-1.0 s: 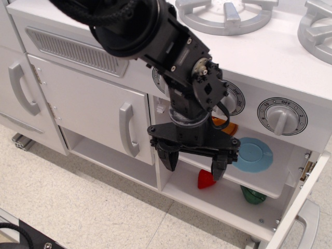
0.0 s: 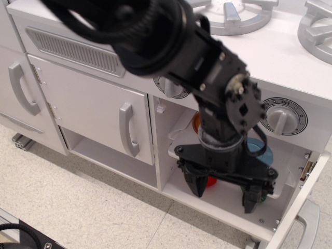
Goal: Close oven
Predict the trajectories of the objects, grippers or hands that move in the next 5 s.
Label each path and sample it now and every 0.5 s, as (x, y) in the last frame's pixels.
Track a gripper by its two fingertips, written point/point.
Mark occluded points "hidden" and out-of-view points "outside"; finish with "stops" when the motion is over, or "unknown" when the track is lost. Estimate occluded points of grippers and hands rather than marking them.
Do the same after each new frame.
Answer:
white oven door with window: (295, 228) (295, 228) (295, 228) (277, 232) (231, 229) (220, 212) (217, 202) (219, 192) (222, 181) (223, 178) (224, 176)
black robot gripper: (199, 197)/(248, 213) (228, 226)/(282, 248) (233, 245)/(288, 248) (219, 235)/(271, 245) (196, 197)/(241, 223) (194, 191)/(240, 216) (190, 214)/(234, 238) (191, 192)/(234, 208) (195, 173)/(236, 183) (190, 174)/(232, 184) (185, 175)/(229, 186)

